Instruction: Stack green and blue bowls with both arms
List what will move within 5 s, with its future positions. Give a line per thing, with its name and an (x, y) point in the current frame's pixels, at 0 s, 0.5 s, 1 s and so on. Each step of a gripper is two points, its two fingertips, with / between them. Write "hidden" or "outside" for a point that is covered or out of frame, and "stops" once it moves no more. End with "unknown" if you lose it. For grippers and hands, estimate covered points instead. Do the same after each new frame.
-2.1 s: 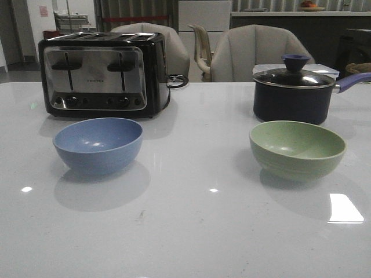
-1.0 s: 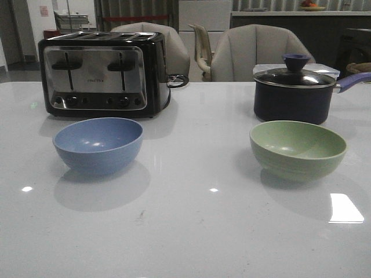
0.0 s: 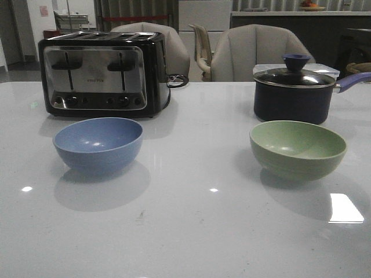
green bowl: (298, 151) (298, 151) (298, 151) (282, 138) (261, 122) (191, 176) (178, 186) stops
robot's left gripper: outside outside outside outside outside outside outside outside outside (24, 119)/(62, 123) (53, 148)/(78, 149)
robot's right gripper: outside outside (333, 132)/outside (327, 153)/(344, 155) (293, 123)/(305, 124) (212, 172)/(224, 171) (199, 161)/(225, 159) (266, 90)/(296, 86) (348, 92)/outside (350, 94)/outside (350, 94)/outside

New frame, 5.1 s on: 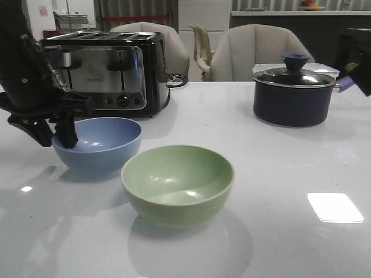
blue bowl: (98, 146) (90, 122) (149, 96) (177, 149) (179, 169) stops
robot's left gripper: (55, 150)/(74, 151) (57, 122)/(65, 123) (118, 97)/(126, 98) (147, 153)/(156, 154) (140, 110)/(169, 113) (21, 23)/(53, 23) outside outside outside outside outside
robot's right gripper: (350, 94)/outside (351, 95)/outside (351, 95)/outside (351, 95)/outside (351, 95)/outside (351, 95)/outside (351, 96)/outside (366, 99)/outside stops

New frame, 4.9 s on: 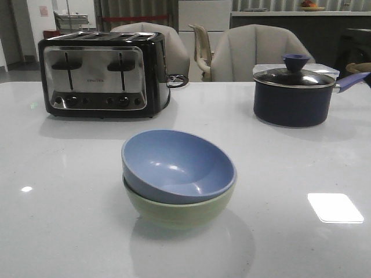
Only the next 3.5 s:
robot's right gripper: (366, 99)/outside (366, 99)/outside (366, 99)/outside outside outside outside outside outside

